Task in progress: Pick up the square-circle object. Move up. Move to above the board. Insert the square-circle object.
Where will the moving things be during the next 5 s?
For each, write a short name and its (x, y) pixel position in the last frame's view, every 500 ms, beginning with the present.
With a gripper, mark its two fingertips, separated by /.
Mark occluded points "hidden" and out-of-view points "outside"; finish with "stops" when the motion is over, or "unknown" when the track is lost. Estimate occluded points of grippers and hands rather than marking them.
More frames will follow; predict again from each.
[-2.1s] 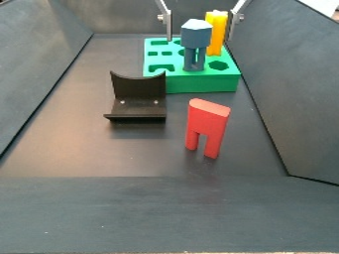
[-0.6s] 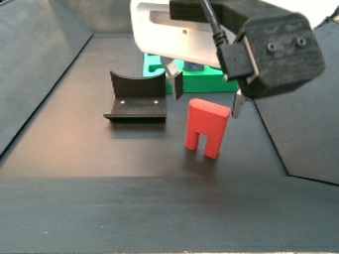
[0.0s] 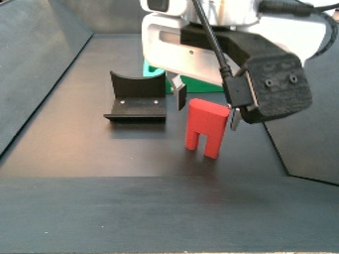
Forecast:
red two-legged square-circle peg: (207, 125) (206, 125) (206, 124) (207, 124) (210, 117) (215, 93) (223, 57) (234, 13) (223, 0) hidden hidden
gripper: (183, 109)/(230, 125) (182, 120)/(227, 136) (193, 124)/(213, 131) (193, 124)/(214, 132) (196, 120)/(217, 128) (198, 97)/(222, 104) (208, 55)/(235, 64) (220, 1)/(252, 11) outside outside outside

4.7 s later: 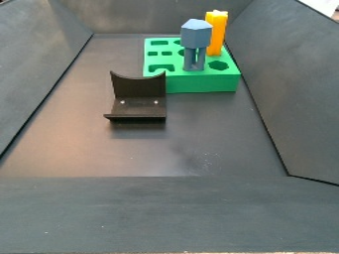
red two-legged square-circle peg: hidden hidden hidden hidden hidden (201, 5) (208, 14) (211, 19) (210, 20) (211, 21) (208, 24)
gripper: outside outside outside outside outside outside (202, 14)/(215, 14) (203, 21)/(216, 21) (202, 21)/(215, 20) (203, 21)/(216, 21) (201, 24)/(214, 24)

